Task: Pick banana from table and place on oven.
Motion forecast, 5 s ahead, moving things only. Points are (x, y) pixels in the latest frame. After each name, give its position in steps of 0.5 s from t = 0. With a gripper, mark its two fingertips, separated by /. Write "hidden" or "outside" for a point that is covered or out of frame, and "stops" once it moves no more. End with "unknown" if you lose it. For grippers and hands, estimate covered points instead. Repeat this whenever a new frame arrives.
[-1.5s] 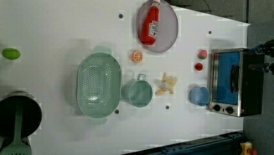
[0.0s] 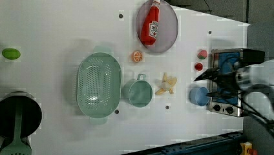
peeled toy banana: (167, 85) (167, 85) (167, 85) (168, 85) (177, 80) (209, 72) (256, 65) (271, 73) (269, 84) (259, 86) (256, 86)
black robot gripper: (194, 80)/(206, 95) (184, 70)/(194, 85) (168, 76)/(176, 88) (161, 84)/(168, 92) (172, 81)/(178, 86) (202, 73)/(209, 80) (244, 63)/(251, 72) outside (262, 85)/(269, 93) (257, 78)/(266, 89) (262, 72)/(271, 85)

